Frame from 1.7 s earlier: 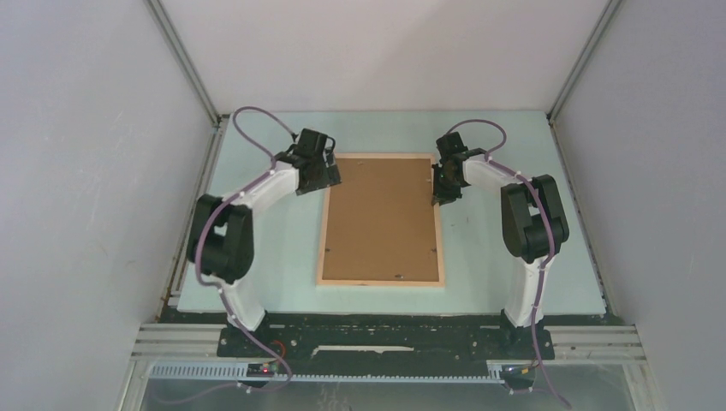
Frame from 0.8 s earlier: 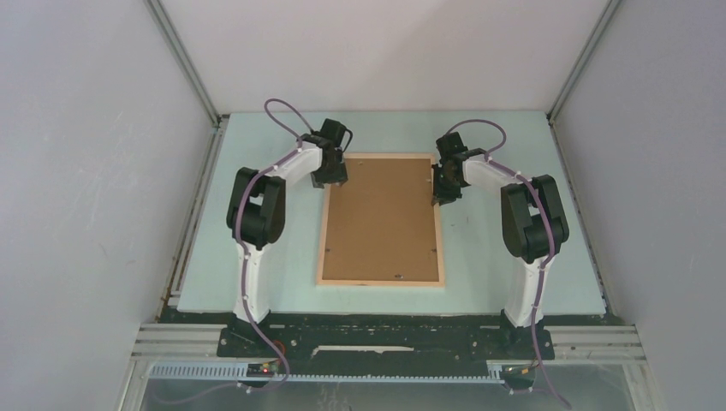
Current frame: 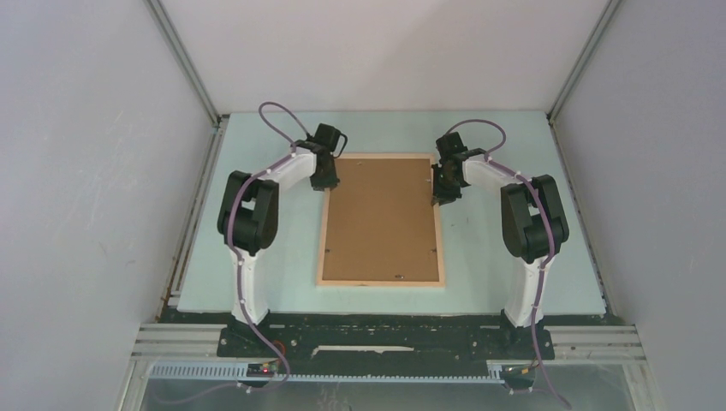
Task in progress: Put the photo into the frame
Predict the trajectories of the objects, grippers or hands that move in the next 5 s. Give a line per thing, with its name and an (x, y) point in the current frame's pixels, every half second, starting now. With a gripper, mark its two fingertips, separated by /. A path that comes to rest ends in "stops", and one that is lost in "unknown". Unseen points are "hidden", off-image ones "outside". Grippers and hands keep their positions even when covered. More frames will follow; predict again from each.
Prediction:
robot's left gripper: (324, 189)/(330, 188) (326, 184)/(338, 182) (325, 182)/(339, 179) (323, 187)/(335, 185) (324, 186)/(332, 185) (325, 185)/(330, 183) (326, 184)/(330, 183) (309, 182)/(328, 175) (310, 213)/(332, 208) (297, 259)/(322, 245) (323, 264)/(345, 246)
robot's right gripper: (435, 204)/(438, 204) (435, 204)/(438, 204) (435, 204)/(438, 204) (435, 204)/(438, 204) (435, 204)/(438, 204) (435, 204)/(438, 204) (434, 204)/(437, 204) (435, 204)/(437, 204) (428, 208)/(438, 209) (438, 209)/(438, 209) (448, 218)/(448, 218)

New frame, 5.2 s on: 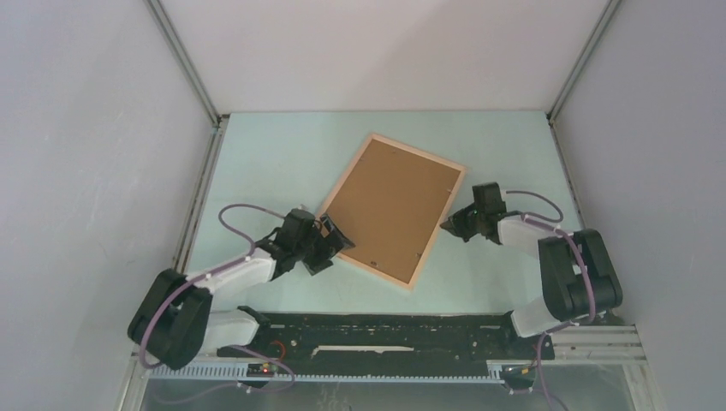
wooden picture frame: (390, 208) (391, 203) (391, 203) (391, 203) (392, 210) (395, 222) (402, 220) stops
robot's left gripper: (331, 262)/(352, 244) (335, 250)/(357, 234) (328, 251)/(352, 238) (327, 251)/(352, 239) (324, 243)/(350, 232) (321, 221)/(349, 212) (305, 211)/(335, 205) (331, 244)/(355, 237) (333, 251)/(359, 239) (338, 244)/(365, 231) (341, 239)/(367, 226)
robot's right gripper: (442, 226)/(442, 226) (438, 205)/(453, 217) (453, 158)/(477, 163) (448, 157)/(465, 161) (459, 174)/(473, 180) (446, 220)/(462, 227) (446, 220)/(463, 228) (449, 219)/(467, 228) (464, 216)/(485, 227) (468, 206)/(490, 218) (474, 205)/(494, 216)

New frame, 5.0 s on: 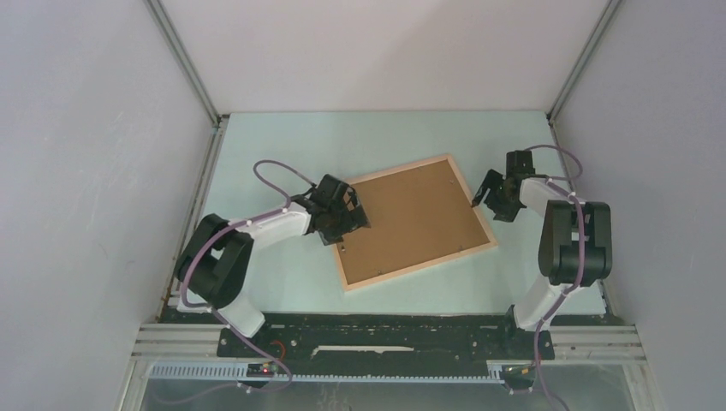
robot's left gripper: (341, 238)/(367, 225) (338, 221)/(366, 213) (317, 230)/(342, 220) (317, 255)/(338, 245) (325, 252)/(333, 248) (325, 252)/(333, 248) (315, 254)/(331, 246) (312, 251)/(326, 244) (317, 250)/(326, 245) (321, 248)/(324, 246) (313, 253)/(326, 247)
robot's right gripper: (473, 206)/(493, 217) (466, 218)/(480, 227) (464, 217)/(479, 227) stops

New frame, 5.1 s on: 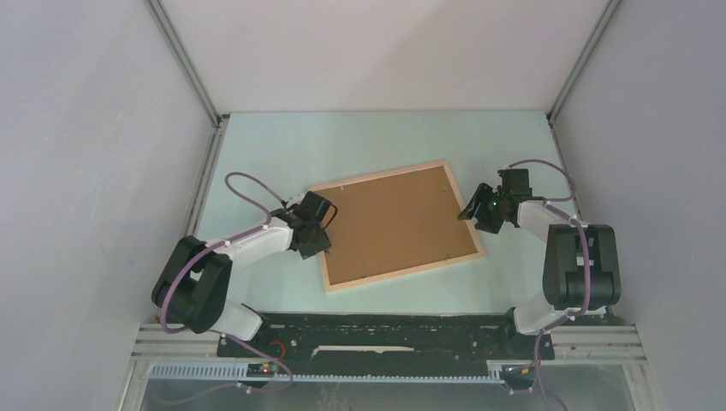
robot's left gripper: (314, 253)/(325, 248) (319, 251)/(325, 248) (319, 252)/(324, 249) (319, 254)/(323, 252) (306, 240)/(324, 231) (311, 240)/(328, 232) (315, 236)/(322, 234) stops
robot's right gripper: (459, 217)/(474, 225) (458, 216)/(473, 225) (459, 216)/(473, 225) (458, 216)/(472, 225) (457, 217)/(476, 228) (446, 187)/(468, 195) (440, 183)/(462, 186) (441, 190)/(459, 191) (444, 188)/(456, 189) (453, 187)/(454, 187) (446, 185)/(456, 188)

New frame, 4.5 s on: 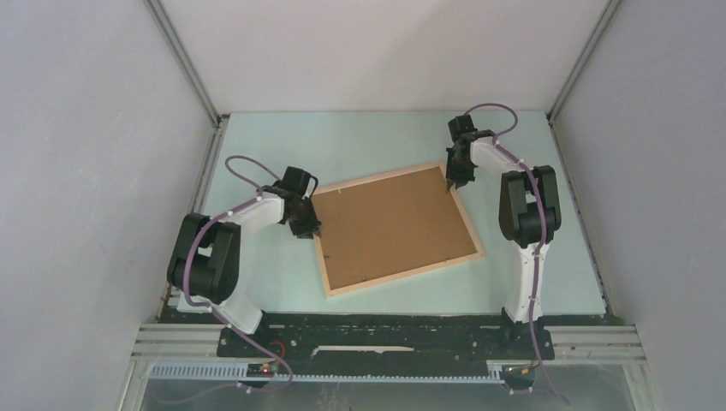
robot's left gripper: (315, 236)/(319, 234) (315, 236)/(319, 234) (300, 225)/(322, 218) (360, 240)/(384, 255) (397, 257)/(409, 272) (401, 262)/(410, 275) (404, 268)/(409, 276) (404, 268)/(409, 276) (409, 268)/(409, 268) (401, 257)/(402, 257) (401, 253)/(401, 253)
robot's right gripper: (453, 187)/(453, 187) (444, 184)/(456, 187) (439, 199)/(465, 203) (470, 210)/(492, 222) (477, 210)/(497, 222) (475, 212)/(494, 224) (475, 213)/(494, 225) (475, 214)/(495, 226) (487, 213)/(509, 228) (481, 210)/(500, 231) (452, 221)/(465, 243)

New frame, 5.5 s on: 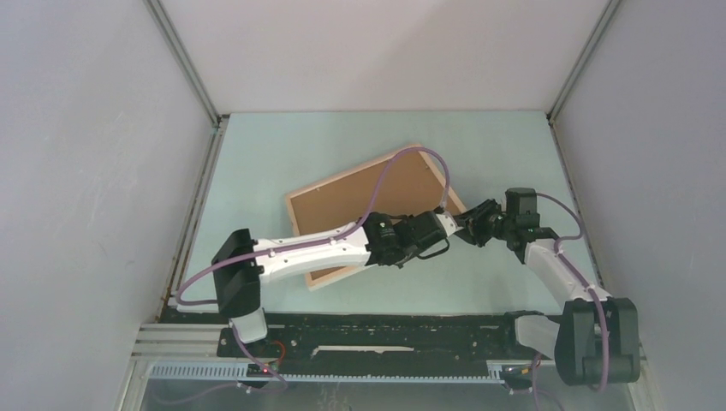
wooden picture frame: (372, 215) (374, 213) (375, 207) (379, 204) (382, 202) (376, 193) (357, 195) (343, 205) stops
robot's left gripper: (396, 241)/(400, 248) (389, 227)/(409, 254) (382, 218)/(395, 240) (389, 222)/(394, 233) (394, 225)/(397, 232) (382, 203)/(386, 210) (361, 170)/(369, 176) (338, 141)/(338, 141) (307, 182)/(329, 169) (311, 173)/(330, 163) (308, 156)/(335, 153)
robot's right gripper: (446, 221)/(448, 228) (448, 221)/(449, 228) (450, 221)/(451, 228) (451, 219)/(451, 226) (457, 218)/(457, 226) (480, 165)/(502, 184) (518, 164)/(550, 181) (511, 176)/(542, 193) (450, 197)/(472, 208) (358, 190)/(372, 198) (366, 195)/(383, 204)

